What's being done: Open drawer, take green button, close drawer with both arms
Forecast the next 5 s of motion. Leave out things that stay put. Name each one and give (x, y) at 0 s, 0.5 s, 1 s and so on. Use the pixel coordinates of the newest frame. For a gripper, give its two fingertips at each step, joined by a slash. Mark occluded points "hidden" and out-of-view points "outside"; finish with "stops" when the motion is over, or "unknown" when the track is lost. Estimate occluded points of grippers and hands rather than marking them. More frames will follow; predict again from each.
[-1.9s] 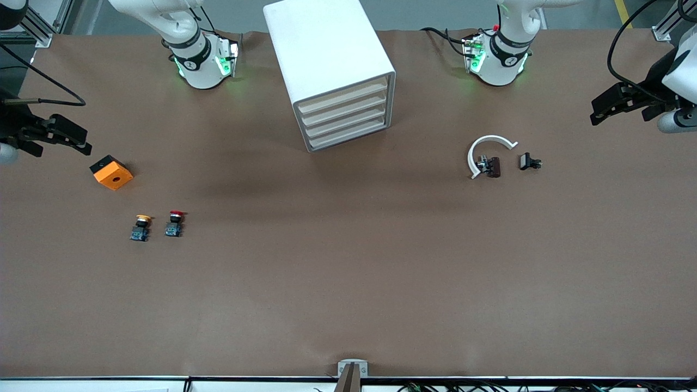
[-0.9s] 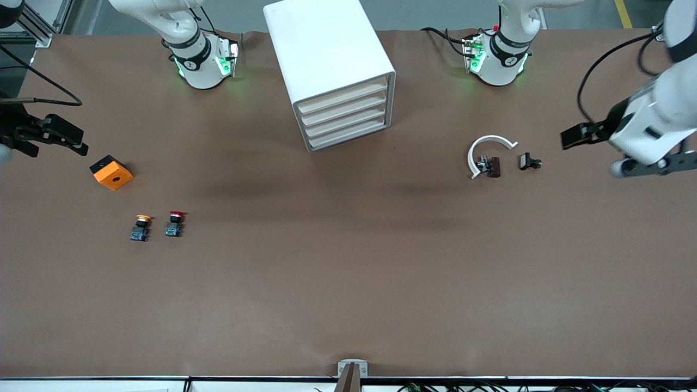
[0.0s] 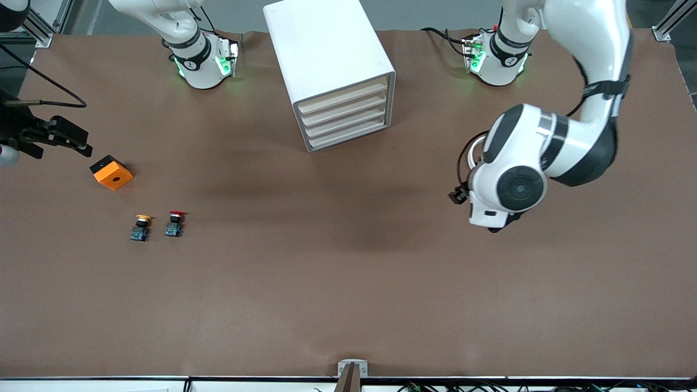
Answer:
white drawer: (338, 102) (338, 102) (338, 102) (338, 102) (338, 102) (338, 102) (339, 106) (345, 119) (351, 132) (354, 139) (354, 139)
robot's left gripper: (457, 189)/(485, 168) (426, 190)/(442, 162) (398, 177)/(410, 151) (369, 155)/(371, 133) (355, 139)/(353, 125) (349, 129)/(347, 117) (346, 119)/(346, 117) (357, 144)/(357, 142) (364, 164)/(364, 158) (388, 202)/(385, 177) (436, 235)/(436, 201)
robot's right gripper: (44, 154)/(89, 153) (43, 154)/(88, 153) (42, 154)/(87, 153) (40, 154)/(86, 153) (40, 154)/(86, 153) (40, 154)/(86, 153) (43, 154)/(89, 153) (44, 155)/(89, 153) (50, 156)/(95, 154) (98, 161)/(140, 164) (201, 137)/(237, 152)

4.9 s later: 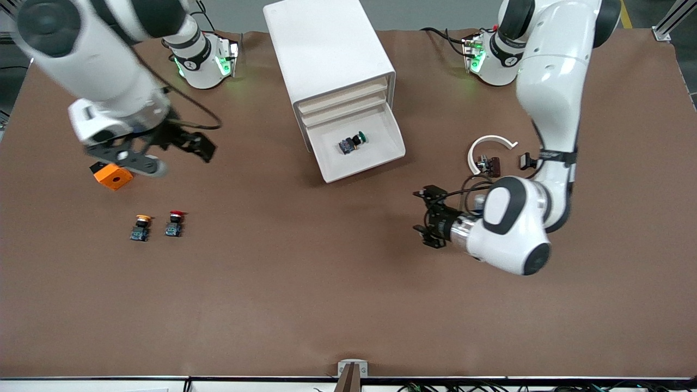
green push button: (352, 143) (352, 143) (352, 143) (352, 143) (352, 143) (352, 143) (352, 143) hidden hidden (191, 209) (194, 220)
robot's left gripper: (416, 226)/(416, 195) (487, 241)/(487, 203) (529, 221)/(551, 189) (569, 203)/(608, 184) (593, 192)/(637, 182) (579, 194)/(623, 186) (567, 197)/(610, 188) (485, 223)/(522, 214) (413, 216)/(443, 205) (377, 192)/(405, 183) (359, 166)/(386, 160)
robot's right gripper: (169, 146)/(208, 158) (267, 128)/(296, 149) (325, 129)/(349, 150) (332, 138)/(353, 159) (337, 134)/(357, 153) (343, 137)/(356, 150) (346, 140)/(356, 148) (318, 148)/(329, 157) (227, 178)/(243, 182) (181, 209)/(196, 209) (184, 220)/(198, 220)

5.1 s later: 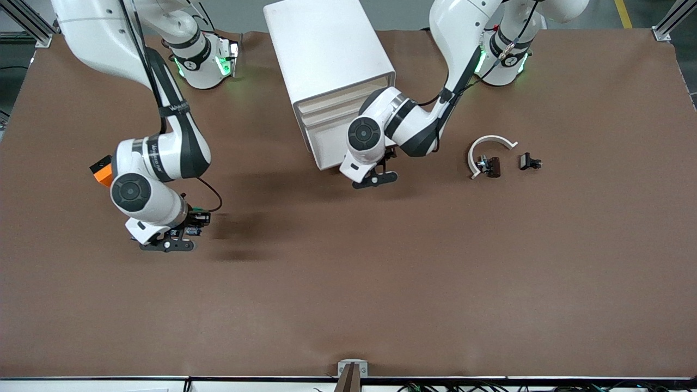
white drawer: (348, 126) (339, 106) stops
robot's left gripper: (357, 163)/(384, 157) (343, 142)/(370, 138) (331, 136)/(358, 132) (375, 193)/(403, 185) (461, 229)/(493, 218) (537, 216)/(573, 206) (580, 163)/(624, 158) (585, 125)/(632, 122) (586, 118)/(633, 117) (590, 120)/(636, 117) (593, 122)/(639, 119)
robot's right gripper: (186, 223)/(200, 223) (191, 231)/(204, 231) (190, 232)/(204, 232) (175, 237)/(204, 238) (144, 213)/(181, 214) (107, 184)/(150, 186) (65, 182)/(107, 178) stops

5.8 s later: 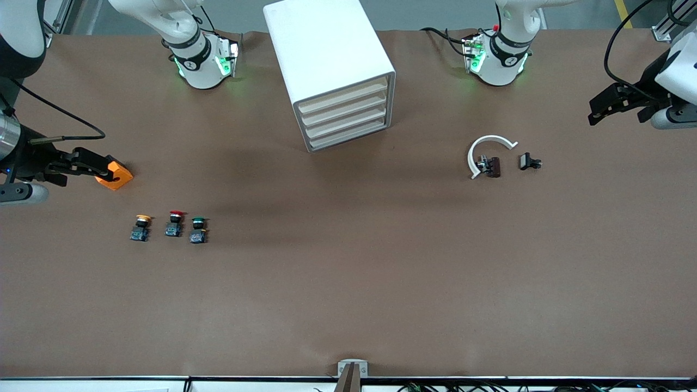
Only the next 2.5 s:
robot's right gripper: (68, 181)/(110, 177) (67, 182)/(109, 177) (67, 182)/(110, 177) (68, 182)/(111, 177) (59, 178)/(105, 174) (49, 171)/(94, 169)

